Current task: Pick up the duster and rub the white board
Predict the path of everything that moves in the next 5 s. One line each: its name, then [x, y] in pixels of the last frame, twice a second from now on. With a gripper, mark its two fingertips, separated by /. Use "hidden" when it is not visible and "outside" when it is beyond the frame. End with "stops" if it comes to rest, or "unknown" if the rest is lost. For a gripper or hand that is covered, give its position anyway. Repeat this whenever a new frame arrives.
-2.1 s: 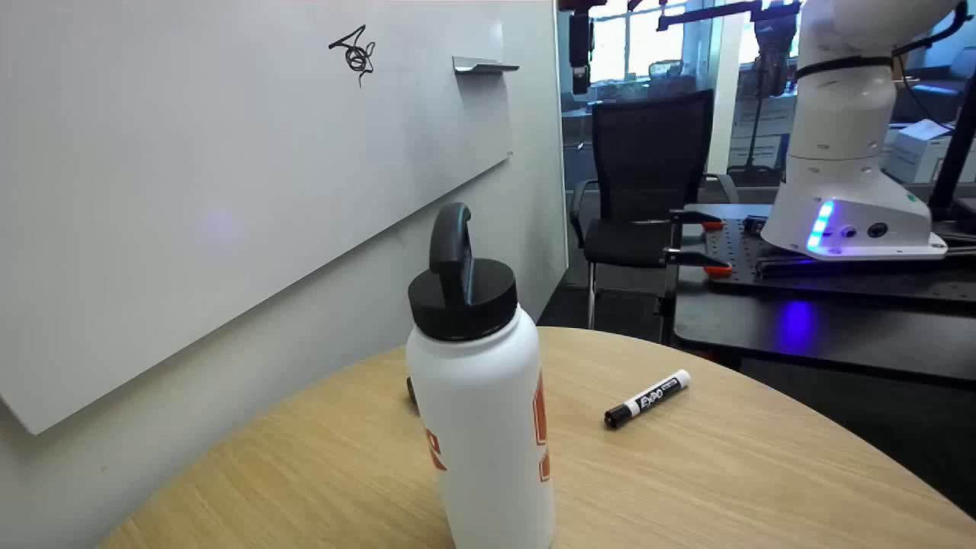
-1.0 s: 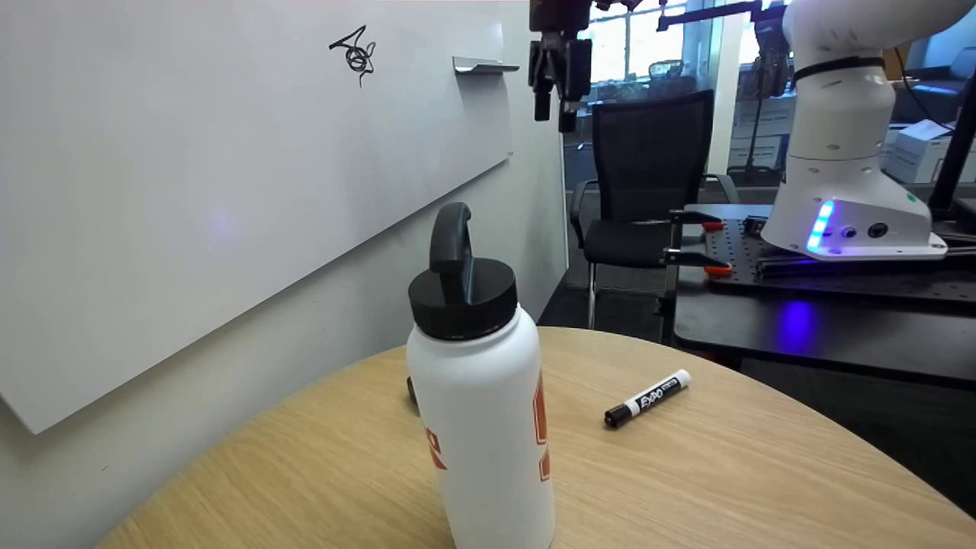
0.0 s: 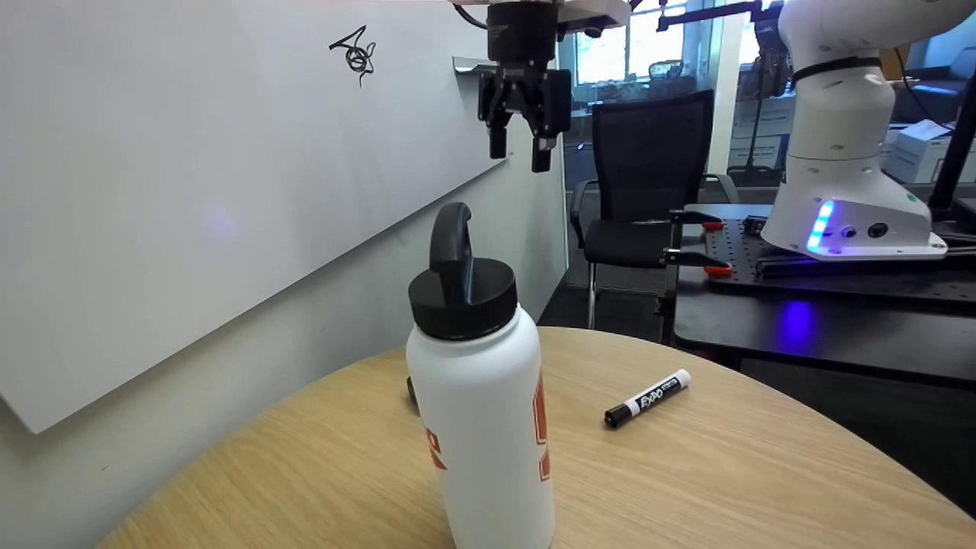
black whiteboard duster: [456, 381] [456, 381] [456, 381] [456, 381] [456, 381] [456, 381] [455, 380] [455, 379] [446, 351] [432, 285] [429, 209]
gripper: [498, 159]/[538, 171] [457, 222]/[500, 240] [434, 287]/[475, 309] [437, 314]/[478, 336] [446, 331]/[490, 353] [445, 347]/[489, 373] [433, 355]/[474, 382] [436, 369]/[461, 388] [434, 367]/[456, 384] [416, 278]/[434, 299] [418, 191]/[433, 215]

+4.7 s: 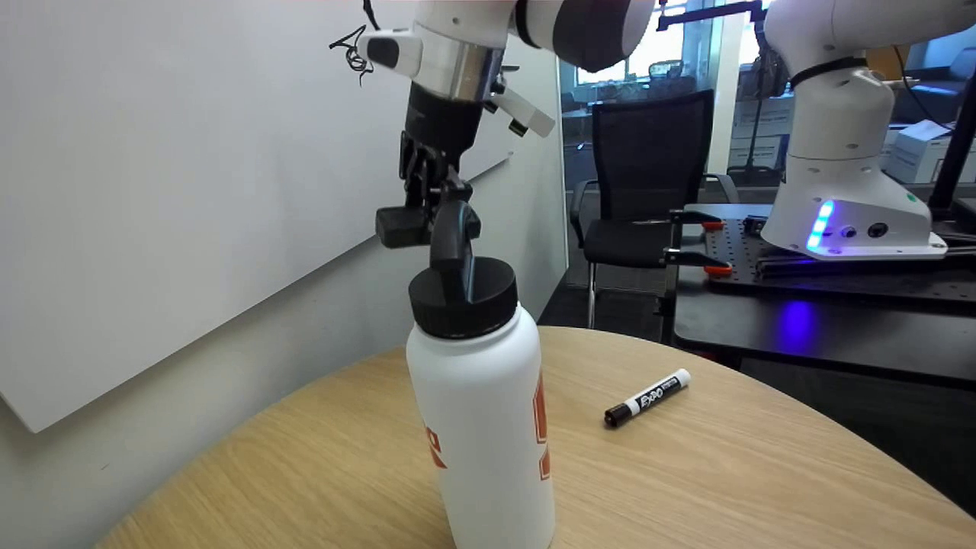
black whiteboard duster: [427, 224] [431, 196] [374, 113] [348, 53] [340, 42] [334, 34] [328, 27] [326, 27] [323, 29] [319, 28] [337, 38]
gripper: [411, 221]/[427, 243] [418, 190]/[432, 214] [365, 103]/[364, 126] [344, 40]/[331, 58] [340, 38]/[324, 53] [338, 29]/[318, 38] [330, 19]/[308, 25] [329, 18]/[307, 22] [328, 21]/[305, 25] [324, 20]/[300, 20] [344, 35]/[321, 35]

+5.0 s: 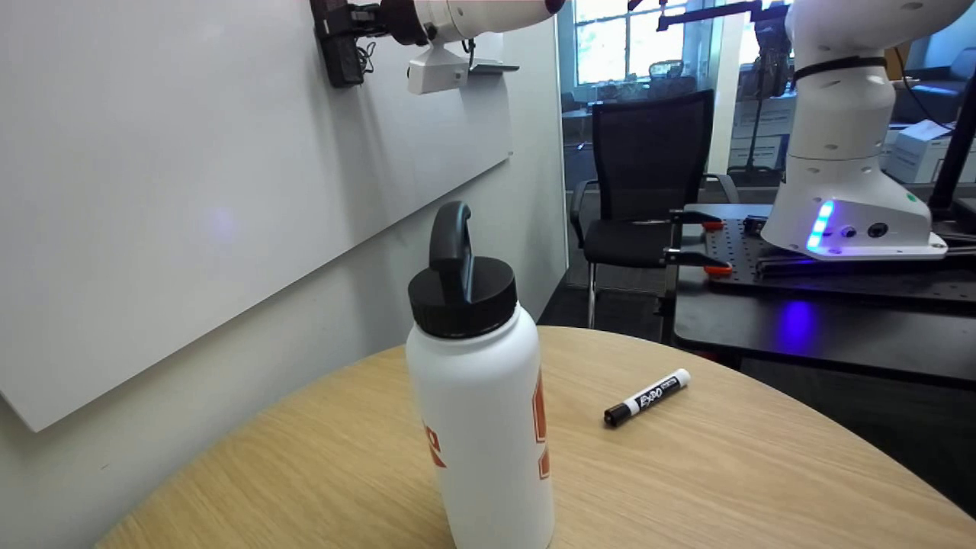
black whiteboard duster: [337, 38] [363, 40] [389, 34] [397, 34] [364, 37] [349, 95] [421, 149] [455, 152] [496, 187] [526, 265] [525, 312]
gripper: [344, 35]/[321, 35] [370, 38]/[347, 37] [398, 35]/[376, 33] [407, 34]/[386, 33] [372, 36]/[350, 31] [353, 95]/[334, 96] [419, 149]/[413, 153] [468, 144]/[469, 149] [486, 185]/[491, 192] [517, 262]/[530, 275] [511, 316]/[530, 335]

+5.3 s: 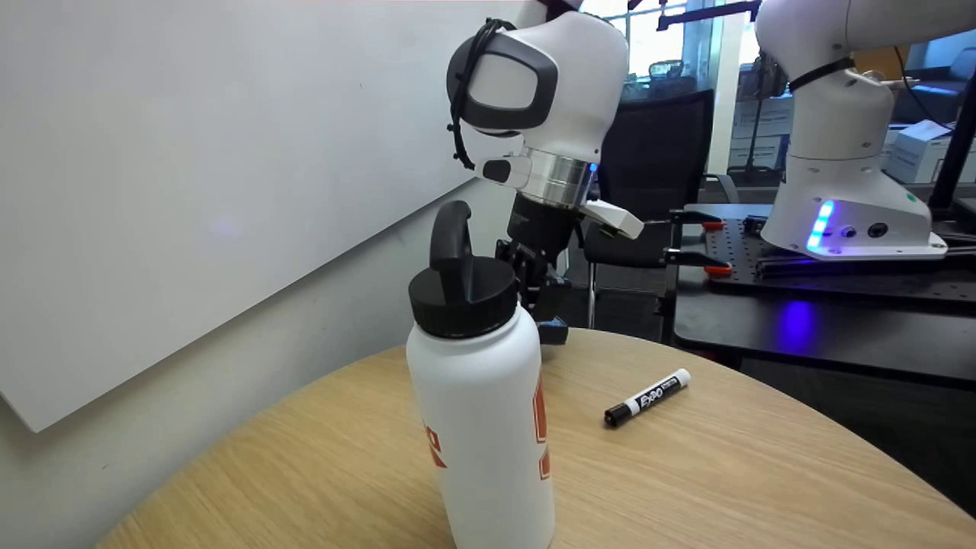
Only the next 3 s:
black whiteboard duster: [522, 325] [531, 339] [540, 351] stops
gripper: [508, 322]/[527, 342] [524, 337]/[545, 358] [523, 326]/[559, 360] [520, 295]/[563, 325] [526, 255]/[570, 279] [529, 247]/[577, 271] [530, 249]/[578, 273]

